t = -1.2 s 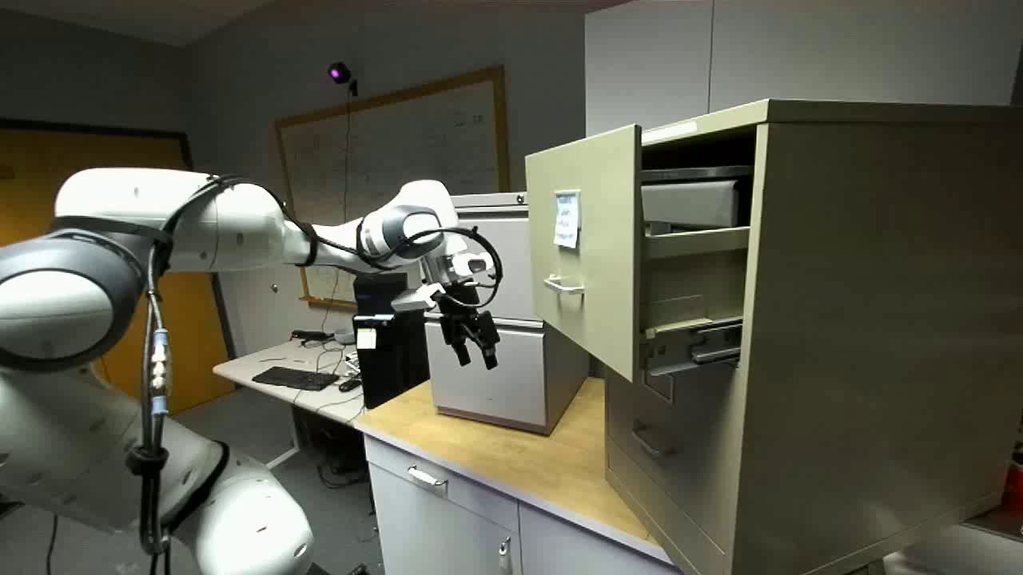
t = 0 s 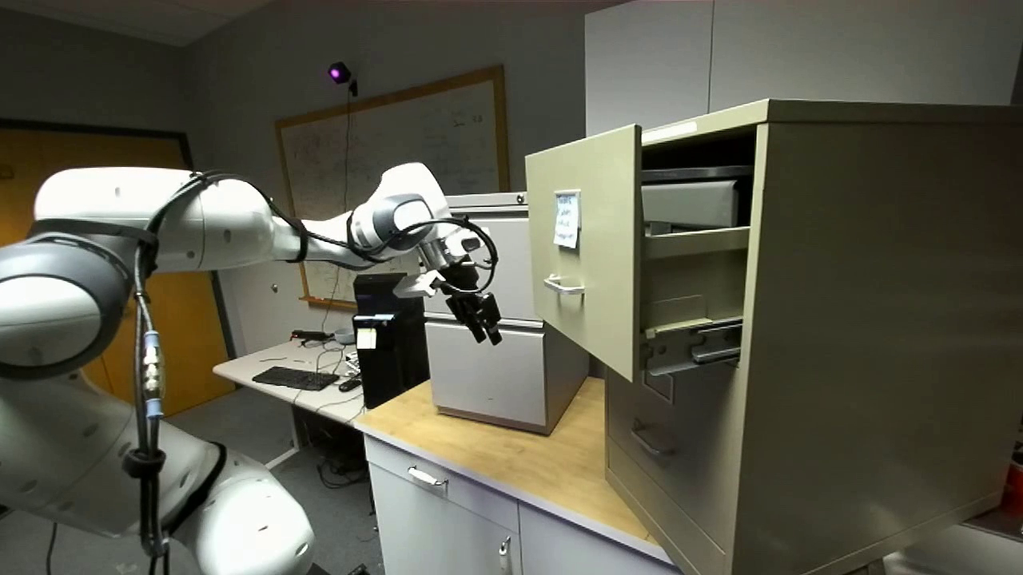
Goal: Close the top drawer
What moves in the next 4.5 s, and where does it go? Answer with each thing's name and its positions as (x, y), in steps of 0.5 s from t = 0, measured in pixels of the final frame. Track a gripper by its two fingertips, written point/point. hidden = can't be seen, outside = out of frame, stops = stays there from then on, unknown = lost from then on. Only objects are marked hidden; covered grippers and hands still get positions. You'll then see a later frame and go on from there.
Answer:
olive green top file drawer: (625, 249) (625, 249) (625, 249) (627, 249) (634, 248) (645, 247) (655, 244) (662, 242) (667, 241) (673, 240)
gripper: (498, 342)/(482, 340) (505, 303)/(504, 303) (536, 275)/(535, 275) (540, 271)/(539, 271) (548, 269)/(548, 269) (562, 260)/(562, 260) (576, 257)/(576, 257) (585, 256)/(585, 256) (592, 255)/(592, 255) (598, 254)/(598, 254)

